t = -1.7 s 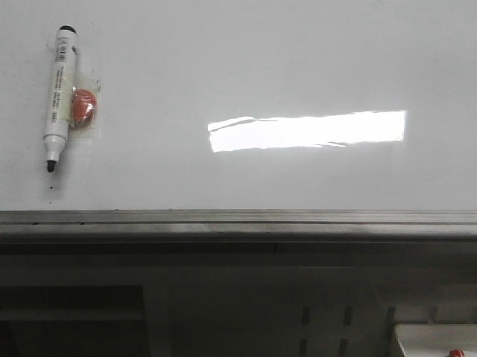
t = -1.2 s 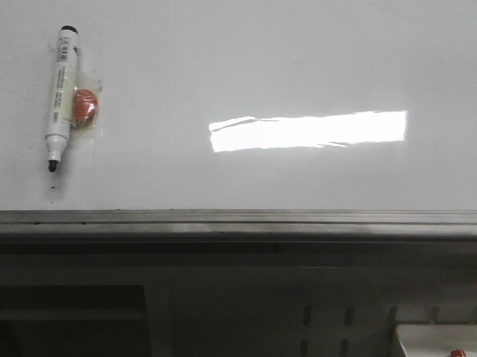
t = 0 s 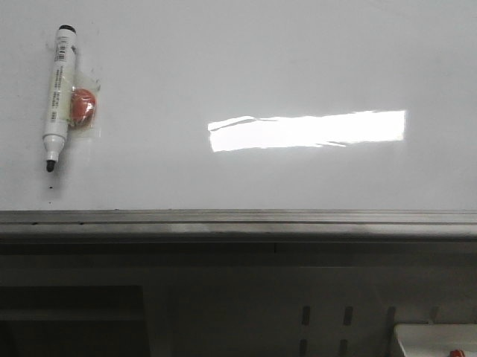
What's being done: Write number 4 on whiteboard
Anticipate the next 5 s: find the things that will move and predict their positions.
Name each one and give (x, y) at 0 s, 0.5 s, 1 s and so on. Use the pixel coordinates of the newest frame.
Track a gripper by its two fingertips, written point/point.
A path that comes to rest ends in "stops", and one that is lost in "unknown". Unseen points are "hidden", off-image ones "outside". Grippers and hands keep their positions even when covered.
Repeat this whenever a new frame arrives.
white marker with taped red magnet: (62, 99) (62, 99) (62, 99) (63, 99) (78, 97) (123, 85) (157, 83) (165, 86) (171, 87) (149, 1) (194, 19)
left gripper: outside outside outside (85, 132)/(49, 114) (88, 137)/(63, 98) (116, 140)/(91, 115) (138, 149)/(115, 109) (142, 161)/(120, 119) (139, 170)/(121, 103) outside outside
right gripper: outside outside outside outside outside outside (211, 69)/(276, 68) (148, 86)/(214, 81) (160, 91)/(195, 88) outside (196, 7)/(219, 4)

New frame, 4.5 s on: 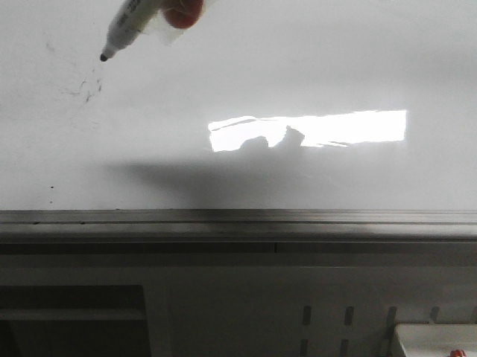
white marker with taped red magnet: (149, 1) (194, 19) (212, 51) (220, 47) (216, 29) (212, 84) (147, 83) (95, 57) (73, 51) (43, 94) (44, 125)
left gripper: outside outside outside outside outside outside (78, 135)/(45, 72) (89, 131)/(55, 82) (85, 123)/(49, 96) (63, 153)/(33, 149) (66, 176)/(35, 142)
right gripper: outside (196, 7)/(219, 4) (215, 36)/(237, 34) (226, 54)/(247, 52) outside (214, 70)/(236, 68) (145, 62)/(182, 59) (91, 31)/(141, 28) (58, 16)/(159, 13) outside outside

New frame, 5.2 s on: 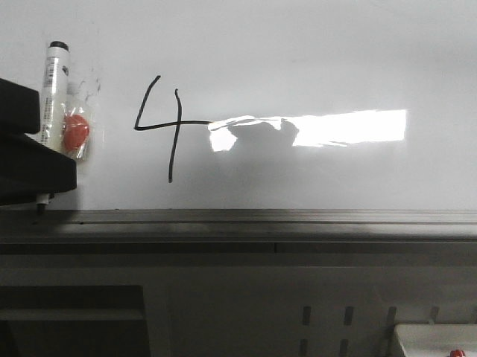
left gripper: (75, 176)/(39, 115) (83, 168)/(50, 115) (93, 157)/(48, 103) outside outside outside outside outside outside outside outside

